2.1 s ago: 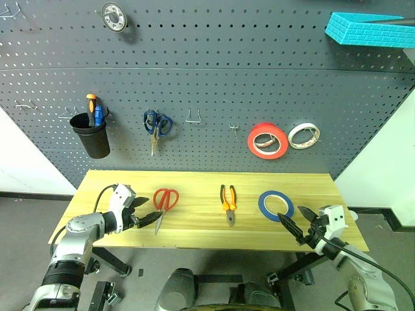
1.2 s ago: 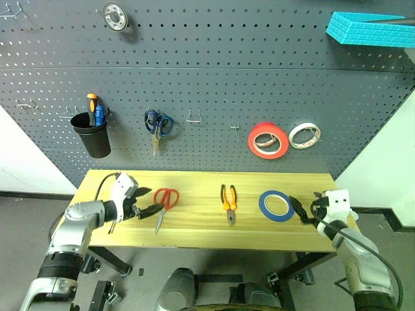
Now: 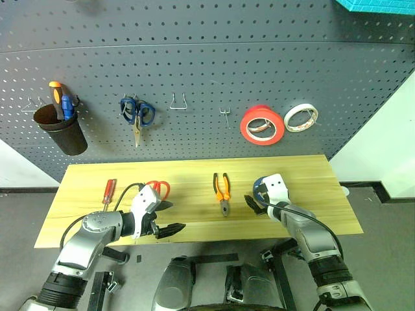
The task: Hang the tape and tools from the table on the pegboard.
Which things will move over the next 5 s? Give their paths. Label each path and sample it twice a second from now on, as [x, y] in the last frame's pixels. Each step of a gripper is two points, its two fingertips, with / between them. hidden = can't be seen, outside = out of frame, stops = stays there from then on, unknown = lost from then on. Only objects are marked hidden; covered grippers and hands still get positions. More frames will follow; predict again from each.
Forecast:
blue tape roll: [270, 191] [272, 187] [271, 185] [270, 185] [268, 186] [267, 183] [267, 174] [263, 157] [261, 134] [254, 123] [247, 124]
left gripper: [173, 204]/[186, 225] [172, 209]/[185, 231] [169, 218]/[182, 240] [167, 217]/[181, 239] [166, 217]/[181, 239] [166, 211]/[181, 233] [166, 198]/[181, 219] [160, 183]/[179, 204] [153, 171]/[175, 190] [151, 169]/[175, 187] [153, 173]/[177, 193]
right gripper: [244, 195]/[268, 189] [243, 195]/[267, 189] [241, 193]/[266, 187] [243, 194]/[264, 188] [248, 192]/[261, 189] [250, 189]/[258, 186] [250, 184]/[258, 180] [245, 167]/[254, 162] [241, 144]/[251, 138] [235, 133]/[246, 127] [227, 134]/[238, 129]

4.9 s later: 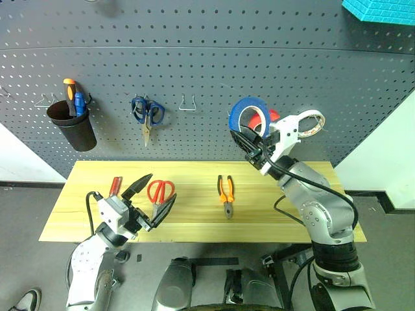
blue tape roll: [250, 121] [235, 137] [232, 135] [227, 130] [229, 128] [230, 128] [230, 128] [229, 127] [227, 126] [224, 124] [222, 121]
orange and black pliers: [226, 196] [225, 196] [225, 196] [225, 196] [225, 196] [225, 196] [225, 196] [224, 195] [223, 194] [221, 192] [220, 189]
red-handled scissors: [159, 200] [158, 200] [158, 200] [158, 200] [158, 200] [158, 200] [158, 200] [156, 200] [154, 200] [152, 200] [149, 198]
left gripper: [153, 174]/[176, 193] [153, 172]/[177, 191] [152, 173]/[176, 192] [152, 172]/[176, 192] [150, 170]/[175, 190] [151, 172]/[176, 191] [150, 179]/[174, 198] [146, 191]/[169, 207] [147, 203]/[169, 218] [148, 206]/[169, 222] [149, 209]/[171, 226]
right gripper: [230, 130]/[241, 126] [217, 147]/[226, 143] [215, 145]/[224, 141] [209, 139]/[218, 135] [210, 138]/[219, 134] [209, 153]/[226, 145] [207, 168]/[227, 156] [202, 178]/[225, 167] [204, 190]/[229, 182] [212, 192]/[235, 186] [209, 193]/[232, 188]

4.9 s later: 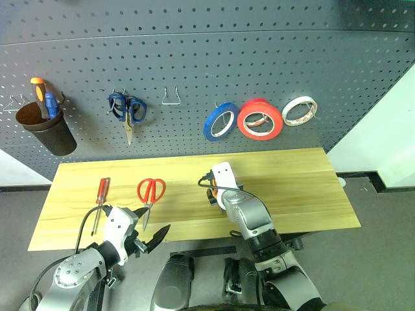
blue tape roll: [222, 122] [222, 118] [222, 116] [222, 114] [223, 114] [228, 115] stops
orange and black pliers: [220, 190] [220, 188] [215, 186] [209, 183] [198, 176] [177, 146] [166, 87] [167, 69] [163, 44] [154, 38] [151, 36]
left gripper: [149, 208]/[171, 224] [149, 215]/[172, 231] [149, 216]/[172, 232] [149, 217]/[172, 234] [149, 204]/[173, 222] [145, 194]/[170, 211] [145, 188]/[170, 204] [145, 190]/[170, 206] [145, 189]/[171, 204] [143, 182]/[171, 197] [130, 166]/[166, 183]
right gripper: [209, 193]/[232, 188] [209, 193]/[231, 189] [209, 192]/[224, 189] [208, 192]/[217, 189] [198, 186]/[207, 182] [171, 158]/[188, 148] [159, 104]/[180, 91] [159, 84]/[181, 74] [153, 58]/[177, 47] [144, 52]/[168, 40] [142, 49]/[165, 38]

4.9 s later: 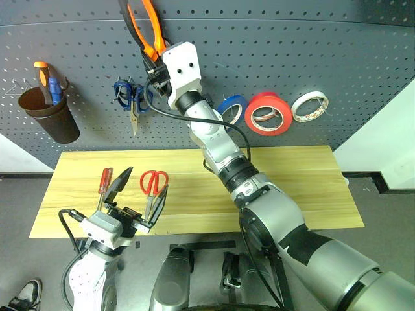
blue tape roll: [228, 115] [231, 113] [233, 112] [235, 111] [237, 111] [235, 110] [235, 110] [237, 110] [237, 110] stops
orange and black pliers: [150, 36] [152, 34] [160, 37] [168, 40] [175, 43] [178, 54] [180, 65] [185, 69] [186, 69] [187, 70] [188, 73]
red-handled scissors: [152, 192] [153, 190] [155, 189] [156, 188] stops
left gripper: [133, 167]/[168, 184] [121, 165]/[158, 179] [120, 167]/[158, 182] [120, 169]/[158, 184] [120, 170]/[158, 186] [121, 168]/[158, 183] [121, 168]/[158, 183] [121, 168]/[158, 183] [120, 165]/[157, 182] [117, 163]/[154, 179] [122, 175]/[153, 183]
right gripper: [141, 50]/[165, 39] [143, 47]/[166, 37] [151, 51]/[172, 42] [159, 55]/[179, 48] [167, 59]/[185, 52] [170, 69]/[188, 64] [160, 73]/[199, 66] [165, 71]/[205, 65] [178, 94]/[213, 85] [191, 117]/[224, 103] [218, 160]/[243, 144]

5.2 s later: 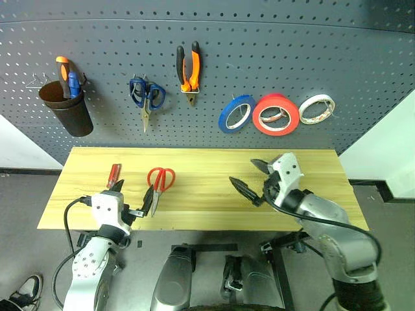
blue tape roll: [237, 114] [239, 117] [249, 120] [254, 121] [258, 122] stops
orange and black pliers: [189, 75] [193, 78] [205, 80] [212, 81] [216, 82] stops
red-handled scissors: [159, 187] [161, 189] [168, 188] [172, 187] [173, 187] [173, 187] [172, 187] [169, 184] [167, 185] [175, 187] [178, 188]
left gripper: [124, 179]/[152, 184] [125, 178]/[153, 179] [132, 188]/[161, 191] [138, 186]/[166, 191] [144, 187]/[170, 191] [149, 188]/[172, 193] [154, 189]/[172, 194] [160, 190]/[166, 192] [152, 188]/[165, 193] [141, 185]/[167, 190] [136, 176]/[165, 181]
right gripper: [229, 177]/[250, 160] [226, 189]/[241, 161] [217, 183]/[232, 157] [217, 180]/[233, 156] [216, 180]/[233, 156] [215, 181]/[232, 157] [214, 183]/[231, 158] [214, 181]/[231, 157] stops

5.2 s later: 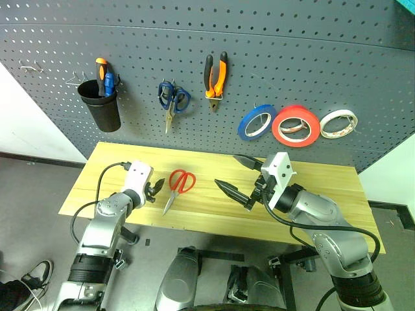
red-handled scissors: [178, 188] [177, 188] [177, 188] [177, 188] [177, 188] [175, 187] [173, 187] [174, 178] [175, 165] [173, 135] [171, 115]
left gripper: [135, 173]/[165, 178] [148, 181]/[177, 186] [152, 184]/[177, 190] [156, 188]/[176, 193] [162, 190]/[179, 196] [165, 191]/[174, 194] [166, 192]/[172, 194] [168, 183]/[174, 184] [170, 170]/[176, 171] [168, 140]/[175, 143] [166, 119]/[175, 123]

